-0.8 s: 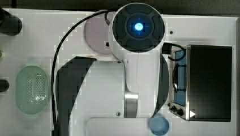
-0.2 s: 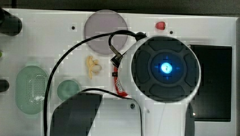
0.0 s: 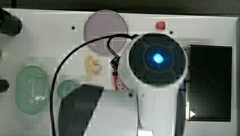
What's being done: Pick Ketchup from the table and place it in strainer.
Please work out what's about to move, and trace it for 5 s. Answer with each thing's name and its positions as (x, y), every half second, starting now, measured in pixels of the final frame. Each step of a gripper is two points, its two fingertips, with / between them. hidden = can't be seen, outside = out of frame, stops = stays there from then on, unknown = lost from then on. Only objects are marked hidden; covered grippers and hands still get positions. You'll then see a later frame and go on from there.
red ketchup bottle: (120, 80) hidden hidden hidden hidden hidden hidden (92, 67) (47, 81) (33, 94) (35, 93)
gripper: (140, 88)/(121, 69) (135, 83)/(116, 75) (132, 79)/(114, 79) (131, 77)/(115, 79) (127, 82)/(113, 84) (126, 81)/(116, 82) (130, 80)/(117, 81) (100, 64)/(82, 65) (48, 88)/(33, 89) (28, 103)/(9, 102) (41, 101)/(22, 97)

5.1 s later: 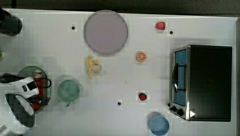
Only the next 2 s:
gripper: (46, 99)/(28, 93) (93, 80)/(74, 63) (148, 88)/(137, 64) (138, 92)/(125, 70) (133, 91)/(120, 70)

